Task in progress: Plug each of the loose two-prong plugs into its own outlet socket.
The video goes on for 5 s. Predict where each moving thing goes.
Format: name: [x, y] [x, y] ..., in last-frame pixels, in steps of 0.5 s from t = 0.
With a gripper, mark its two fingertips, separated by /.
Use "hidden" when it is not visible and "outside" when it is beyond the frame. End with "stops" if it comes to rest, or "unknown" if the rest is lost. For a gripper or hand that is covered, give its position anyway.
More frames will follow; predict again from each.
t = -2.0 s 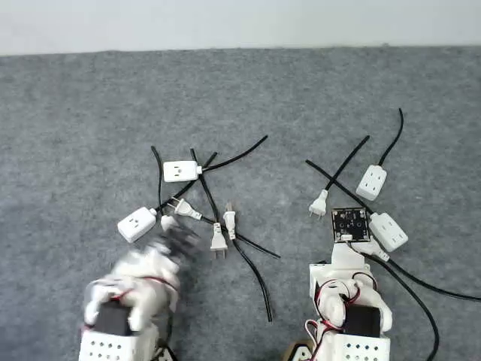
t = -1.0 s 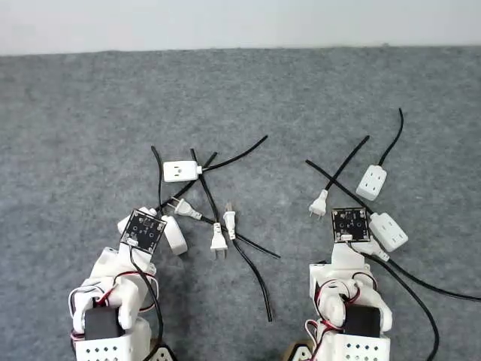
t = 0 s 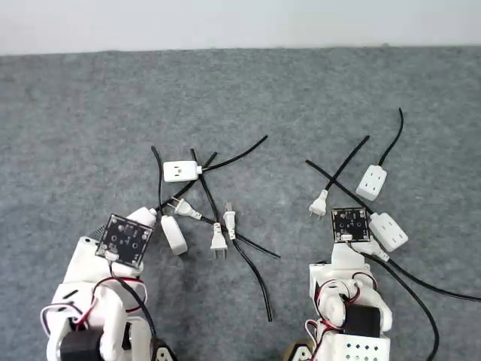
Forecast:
left gripper: [106, 225]/[113, 227] [97, 187]/[106, 189] [88, 148]/[99, 151] [84, 135]/[96, 138] [83, 139]/[95, 141] [85, 140]/[97, 142] [87, 141]/[99, 143] [91, 168]/[103, 170] [83, 176]/[95, 179] [84, 186]/[94, 188] [89, 194]/[97, 196]
right gripper: [331, 261]/[338, 261] [337, 249]/[347, 249] [343, 237]/[356, 238] [355, 224]/[381, 226] [373, 211]/[416, 215] stops

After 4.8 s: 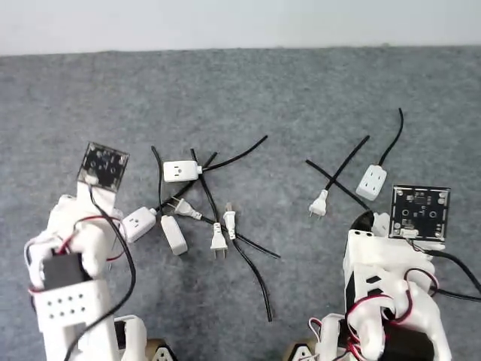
left gripper: [87, 193]/[96, 196] [91, 195]/[99, 197] [62, 209]/[69, 210] [29, 225]/[35, 226] [28, 232]/[35, 233] [28, 234]/[35, 234] [28, 234]/[35, 234] [41, 224]/[48, 224] [63, 211]/[71, 212] [83, 205]/[107, 214] [87, 201]/[131, 217]
right gripper: [371, 211]/[413, 216] [371, 211]/[413, 216] [371, 211]/[413, 216] [371, 211]/[413, 216] [366, 215]/[409, 220] [366, 213]/[409, 219] [366, 213]/[409, 218] [366, 213]/[409, 218] [362, 212]/[404, 216] [342, 212]/[383, 213] [321, 213]/[363, 210]

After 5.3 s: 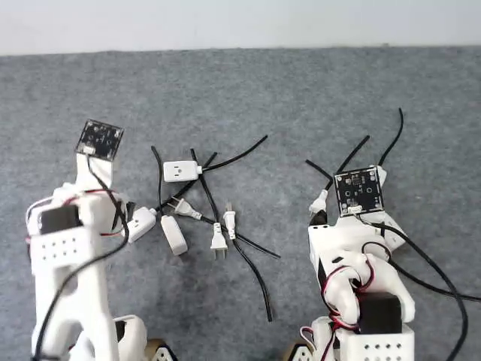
left gripper: [87, 193]/[135, 203] [91, 193]/[139, 197] [96, 194]/[144, 192] [99, 195]/[148, 187] [100, 197]/[148, 189] [101, 200]/[149, 192] stops
right gripper: [322, 210]/[365, 208] [318, 214]/[360, 211] [313, 218]/[354, 214] [310, 222]/[349, 217] [321, 221]/[360, 218] [335, 219]/[373, 220] [349, 220]/[386, 222] [363, 223]/[398, 224] [368, 231]/[401, 225] [368, 235]/[397, 225] [366, 237]/[389, 226]

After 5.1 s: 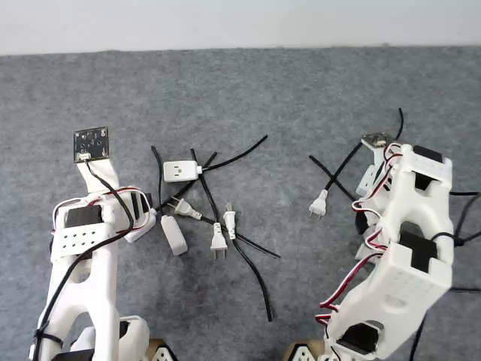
white outlet socket with black cord: [378, 231] [340, 224] [302, 218] [282, 222] [286, 231] stops
white two-prong plug with short black cord: [325, 195] hidden hidden hidden [291, 193] [291, 193] [291, 193] [290, 193] [285, 188] [276, 167] [269, 124]
left gripper: [103, 203]/[150, 194] [103, 203]/[150, 194] [103, 203]/[150, 194] [103, 203]/[150, 194] [103, 203]/[150, 194] [103, 203]/[150, 194] [103, 203]/[150, 194] [101, 203]/[148, 194] [98, 203]/[145, 193] [118, 193]/[164, 189] [171, 166]/[212, 180]
right gripper: [366, 238]/[388, 226] [328, 230]/[349, 219] [289, 223]/[310, 212] [265, 216]/[291, 203] [283, 199]/[313, 185] [288, 199]/[317, 187] [283, 210]/[308, 199] [287, 208]/[303, 200] [285, 201]/[297, 195] [279, 183]/[291, 176] [273, 145]/[286, 136]

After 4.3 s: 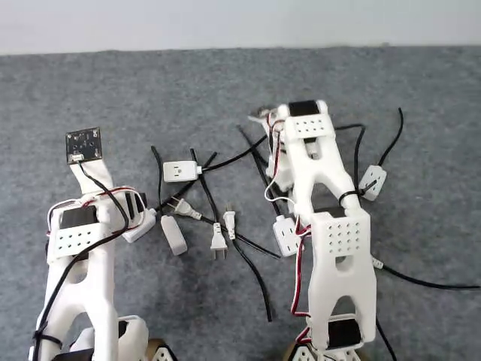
white two-prong plug with short black cord: [280, 184] [272, 141] [264, 98] [254, 88] [243, 87] [237, 86] [239, 87] [239, 96] [255, 76] [251, 73] [248, 81]
left gripper: [97, 203]/[144, 193] [150, 177]/[192, 184] [202, 150]/[241, 174] [217, 133]/[253, 161] [223, 118]/[257, 147] [225, 102]/[258, 134] [222, 86]/[256, 120] [223, 91]/[259, 123] [225, 102]/[265, 123] [229, 107]/[265, 130] [227, 108]/[261, 132]
right gripper: [281, 198]/[292, 192] [276, 160]/[288, 152] [270, 122]/[283, 112] [261, 113]/[274, 103] [251, 110]/[264, 100] [245, 109]/[258, 98] [245, 108]/[258, 98] [244, 116]/[257, 105] [254, 93]/[268, 83] [250, 90]/[264, 80] [249, 98]/[263, 88]

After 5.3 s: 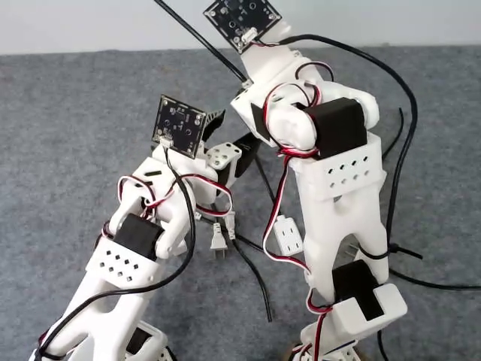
white two-prong plug with short black cord: [246, 82] [243, 88] [240, 95] [240, 102] [253, 107] hidden [304, 165] [312, 184] [320, 205] [328, 222] [332, 229]
left gripper: [225, 110]/[259, 133] [224, 111]/[257, 137] [223, 112]/[254, 140] [224, 114]/[255, 142] [222, 118]/[254, 138] [216, 116]/[253, 129] [160, 121]/[202, 128] [140, 127]/[183, 133] stops
right gripper: [247, 99]/[261, 89] [244, 106]/[258, 96] [241, 113]/[255, 102] [240, 119]/[253, 108] [246, 133]/[259, 123] [298, 132]/[311, 124] [308, 175]/[320, 168] [317, 205]/[328, 197] [322, 221]/[333, 212] [323, 229]/[339, 215] [340, 222]/[365, 206]

